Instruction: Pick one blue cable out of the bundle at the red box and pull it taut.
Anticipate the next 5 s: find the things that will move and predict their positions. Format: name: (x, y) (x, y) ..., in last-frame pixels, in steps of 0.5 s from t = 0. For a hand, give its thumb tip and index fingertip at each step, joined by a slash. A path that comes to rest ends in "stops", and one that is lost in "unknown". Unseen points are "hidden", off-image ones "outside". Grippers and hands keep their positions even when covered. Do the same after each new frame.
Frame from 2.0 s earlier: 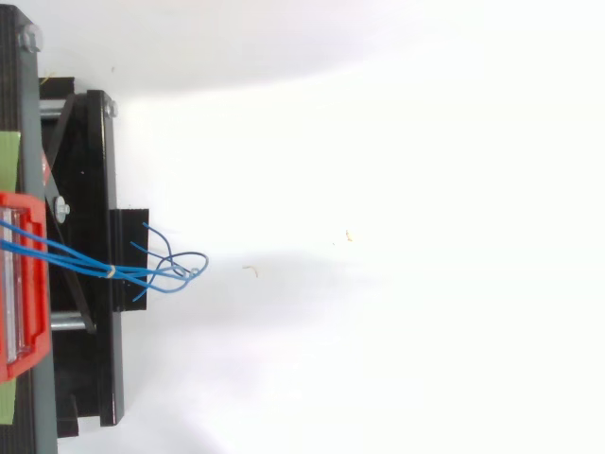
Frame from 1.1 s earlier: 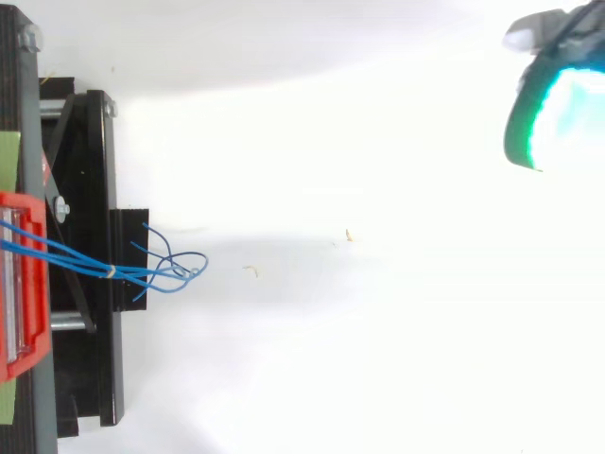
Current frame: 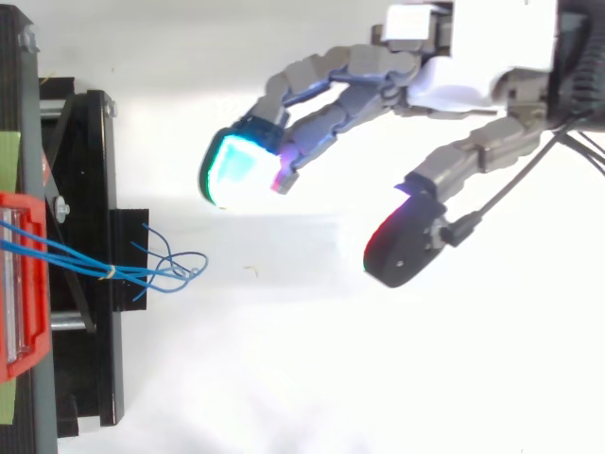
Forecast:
blue cable: (132, 270) (132, 270) (115, 293) (115, 303) (126, 297) (134, 287) (145, 271) (147, 269) (148, 255) (149, 251) (149, 246)
blue cable: (118, 270) (118, 271) (106, 289) (104, 298) (111, 292) (116, 281) (120, 261) (121, 257) (123, 245) (123, 243) (123, 240)
blue cable: (113, 273) (113, 273) (98, 295) (97, 307) (102, 305) (103, 308) (101, 311) (99, 315) (100, 310) (102, 312) (104, 313)
robot hand: (364, 270)/(225, 202) (261, 301)/(135, 239) (232, 344)/(116, 287) (226, 356)/(113, 301) (211, 350)/(103, 300) (197, 349)/(99, 307) (183, 343)/(122, 310) (171, 327)/(135, 312) (165, 308)/(135, 301) (160, 300)/(136, 297) (154, 291)/(137, 293)

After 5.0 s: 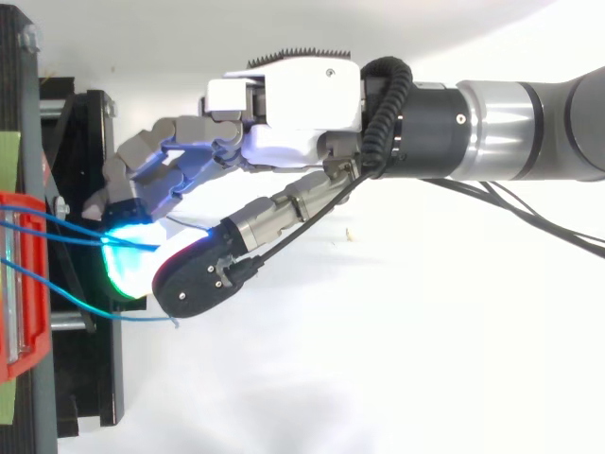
blue cable: (149, 246) (161, 225) (165, 218) (168, 224) (171, 227) (172, 224) (172, 220) (172, 217) (170, 221) (172, 212) (176, 219)
blue cable: (123, 240) (128, 222) (130, 212) (130, 218) (132, 255) (127, 271) (121, 280) (115, 288) stops
robot hand: (154, 291)/(137, 293) (193, 301)/(158, 268) (176, 260)/(164, 261) (188, 287)/(164, 267) (194, 292)/(164, 269) (190, 289)/(165, 268) (185, 286)/(167, 267) (180, 282)/(169, 265) (170, 262)/(158, 267) (174, 274)/(163, 260) (189, 292)/(176, 269)

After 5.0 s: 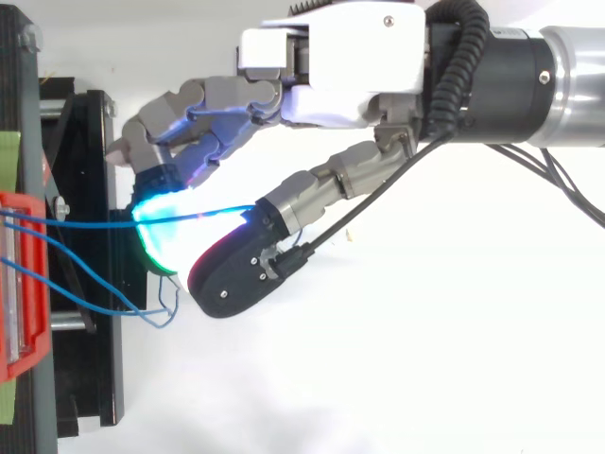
blue cable: (176, 219) (176, 215) (176, 210) (177, 205) (179, 200) (180, 198) (181, 202) (181, 206) (183, 210) (183, 209) (184, 204)
robot hand: (189, 292)/(176, 269) (188, 291)/(166, 261) (187, 284)/(165, 256) (186, 279)/(162, 250) (185, 276)/(157, 244) (186, 275)/(157, 241) (189, 275)/(165, 244) (193, 276)/(173, 246) (188, 281)/(171, 251) (186, 280)/(170, 249) (185, 281)/(172, 243)

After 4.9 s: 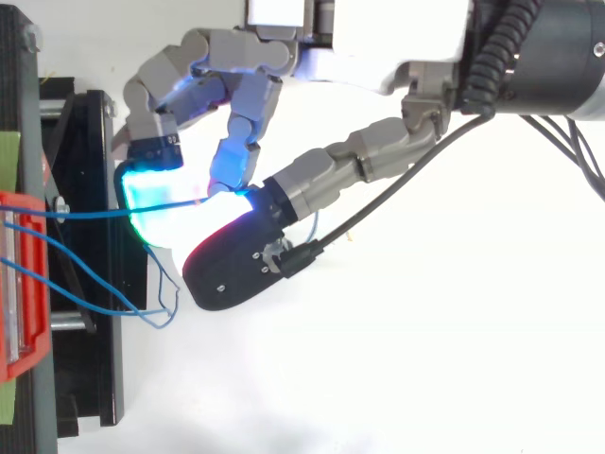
robot hand: (184, 280)/(168, 243) (189, 288)/(189, 244) (191, 289)/(187, 243) (186, 282)/(186, 238) (180, 271)/(187, 234) (187, 286)/(189, 237) (163, 267)/(185, 232) (158, 259)/(179, 232) (159, 257)/(172, 233) (160, 255)/(166, 235) (161, 259)/(171, 230)

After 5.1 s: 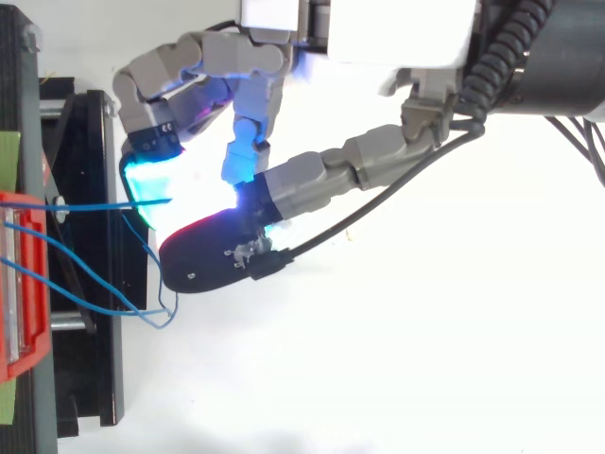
blue cable: (184, 200) (189, 198) (192, 184) (191, 180) (194, 170) (203, 164) (206, 155) (206, 145) (207, 142) (209, 151) (212, 160)
robot hand: (161, 260)/(171, 230) (163, 270)/(173, 228) (166, 266)/(184, 217) (160, 260)/(186, 211) (170, 253)/(190, 199) (180, 243)/(196, 189) (184, 234)/(196, 178) (183, 224)/(193, 167) (181, 219)/(191, 162) (177, 222)/(191, 164) (173, 224)/(191, 166)

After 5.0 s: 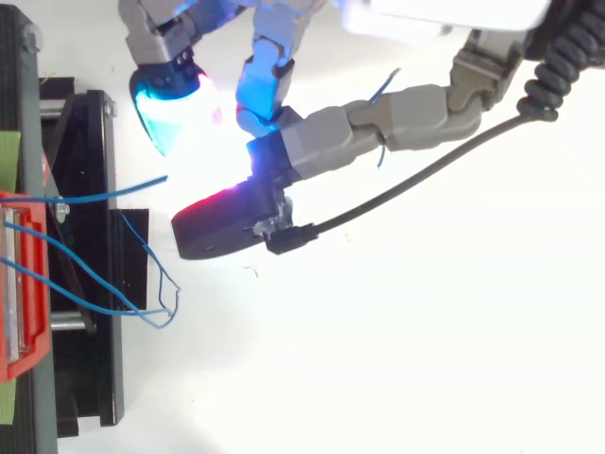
blue cable: (212, 160) (218, 180) (224, 202) (223, 203) (223, 202) (223, 201) (223, 200) (225, 194) (222, 201) (221, 203) (224, 208)
robot hand: (173, 224)/(191, 166) (200, 224)/(219, 181) (204, 242)/(225, 203) (217, 274)/(226, 210) (215, 274)/(226, 210) (209, 265)/(225, 210) (202, 256)/(225, 210) (193, 248)/(222, 212) (192, 260)/(218, 214) (187, 244)/(216, 215) (186, 246)/(216, 218)

